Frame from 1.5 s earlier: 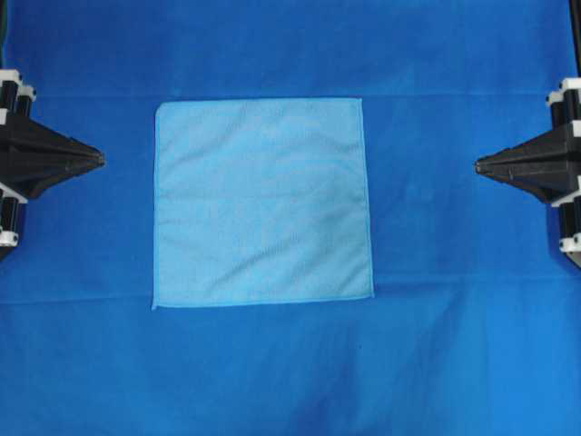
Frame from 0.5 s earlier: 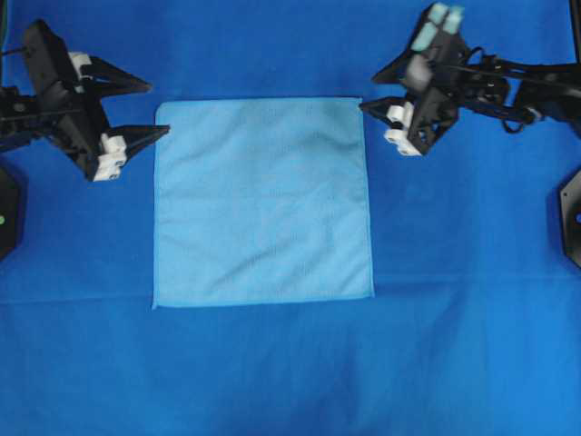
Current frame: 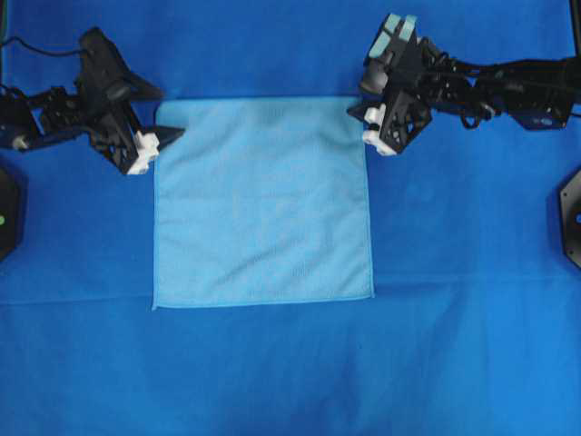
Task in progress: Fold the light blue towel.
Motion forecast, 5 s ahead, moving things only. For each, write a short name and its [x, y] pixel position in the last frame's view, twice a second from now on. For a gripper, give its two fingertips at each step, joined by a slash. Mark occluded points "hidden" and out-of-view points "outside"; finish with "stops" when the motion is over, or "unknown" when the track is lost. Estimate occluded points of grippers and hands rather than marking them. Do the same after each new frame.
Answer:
light blue towel: [262, 203] [263, 201] [263, 200] [263, 210] [263, 234] [261, 248] [261, 251] [262, 253] [262, 253] [263, 252] [263, 248]
robot's left gripper: [162, 92]/[186, 134] [170, 114]/[172, 117] [172, 101]/[173, 104] [174, 132]/[175, 135] [163, 223]/[163, 227] [162, 286]/[161, 290] [168, 275]/[163, 302] [167, 248]/[158, 297] [169, 202]/[169, 247] [171, 197]/[174, 234] [168, 214]/[168, 218]
robot's right gripper: [345, 118]/[363, 79] [354, 107]/[361, 94] [356, 97]/[363, 83] [358, 123]/[363, 109] [356, 218]/[357, 201] [364, 283]/[363, 266] [363, 287]/[363, 266] [367, 290]/[365, 234] [356, 228]/[366, 179] [354, 219]/[366, 174] [357, 208]/[361, 192]

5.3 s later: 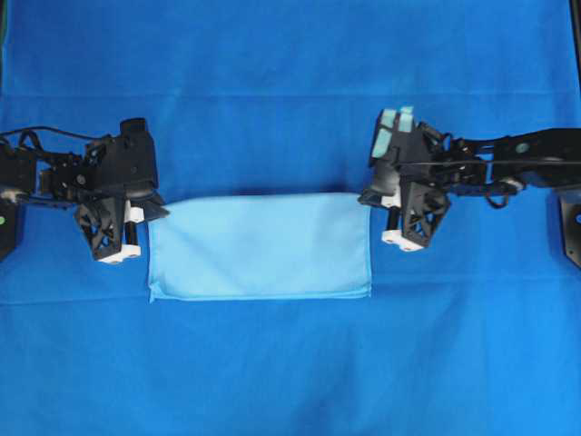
light blue towel: [261, 246] [263, 208] [273, 190] [297, 179] [320, 168] [358, 163] [380, 175] [361, 188] [346, 193] [341, 193] [331, 195]
robot's left gripper: [166, 209]/[167, 213] [154, 189]/[155, 194] [170, 195]/[170, 200] [265, 235]/[264, 240] [325, 255]/[324, 260] [367, 261]/[366, 266] [414, 272]/[413, 277] [345, 287]/[344, 292] [316, 291]/[316, 296] [309, 291]/[304, 347] [276, 280]/[271, 336]
robot's right gripper: [358, 205]/[361, 189] [378, 195]/[381, 176] [374, 154]/[379, 136] [355, 64]/[363, 48] [338, 31]/[347, 14] [350, 34]/[358, 17] [389, 50]/[397, 33] [338, 73]/[344, 57] [318, 77]/[324, 61] [309, 93]/[326, 41] [323, 106]/[338, 54]

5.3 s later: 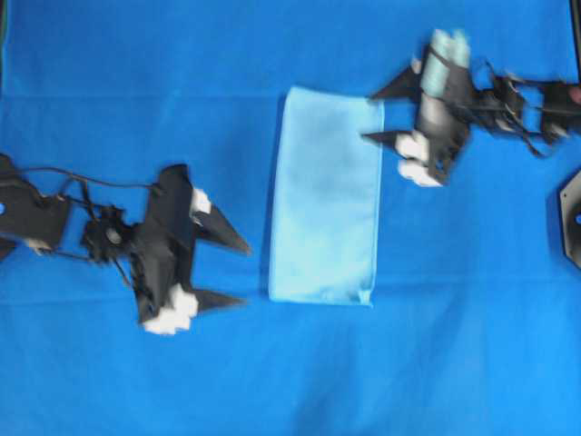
light blue towel: [326, 196] [326, 196] [326, 196] [326, 196] [326, 196] [326, 196] [325, 192] [324, 189] [324, 206] [322, 236] [323, 238]
robot's left gripper: [251, 247]/[245, 304] [201, 178]/[197, 237] [207, 164]/[206, 221] [268, 86]/[280, 136] [285, 74]/[301, 116] [293, 93]/[298, 106] [291, 103]/[292, 107] [289, 88]/[290, 93] [287, 137]/[288, 142] [277, 244]/[276, 249] [271, 273]/[270, 278]
robot's right gripper: [360, 147]/[371, 91] [424, 196]/[428, 136] [417, 190]/[422, 132] [385, 117]/[406, 70] [369, 122]/[389, 81] [373, 108]/[380, 93] [367, 104]/[374, 89] [368, 93]/[375, 78] [370, 143]/[375, 126] [380, 231]/[382, 212] [376, 269]/[377, 251]

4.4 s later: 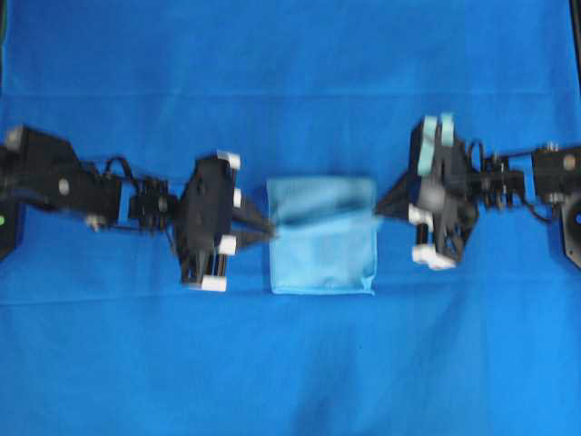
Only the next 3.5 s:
robot's left gripper: [277, 230]/[277, 235] [272, 272]/[271, 277] [276, 264]/[270, 293] [264, 257]/[257, 290] [203, 231]/[194, 270] [114, 196]/[105, 236] [96, 181]/[90, 219] [96, 182]/[90, 220]
robot's right gripper: [379, 218]/[381, 200] [378, 266]/[378, 248] [375, 275]/[376, 248] [366, 293]/[367, 239] [420, 252]/[417, 190] [489, 212]/[488, 151] [488, 195]/[492, 138] [487, 195]/[492, 138]

